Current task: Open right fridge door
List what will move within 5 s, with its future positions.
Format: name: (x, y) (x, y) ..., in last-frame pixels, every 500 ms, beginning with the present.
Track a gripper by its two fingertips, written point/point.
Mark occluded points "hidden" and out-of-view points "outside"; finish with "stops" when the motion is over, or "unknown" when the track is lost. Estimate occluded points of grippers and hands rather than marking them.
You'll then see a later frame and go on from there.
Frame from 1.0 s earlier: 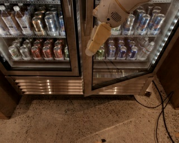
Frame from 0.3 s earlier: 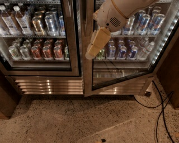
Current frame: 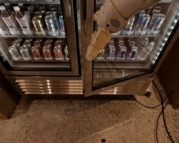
steel-framed glass fridge door: (126, 43) (126, 43) (127, 43) (127, 44) (128, 45) (128, 45) (128, 45) (128, 45) (129, 46) (129, 46) (133, 48)
robot gripper: (89, 58)/(95, 17) (89, 59)/(95, 19) (95, 59)/(97, 25) (102, 59)/(108, 25) (103, 62)/(111, 28) (102, 64)/(111, 30) (103, 67)/(112, 33) (102, 75)/(110, 41) (100, 89)/(108, 56) (99, 97)/(107, 67) (100, 91)/(105, 70)

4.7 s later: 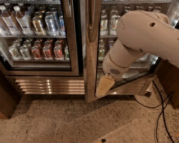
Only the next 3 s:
steel-framed glass fridge door: (129, 46) (136, 49) (142, 51) (156, 59) (170, 67) (171, 64) (172, 62)
robot gripper: (99, 95)/(106, 68) (100, 88)/(105, 72) (102, 82)/(104, 76) (102, 81)/(103, 76) (102, 81)/(103, 77) (101, 84)/(103, 75) (100, 91)/(104, 70)

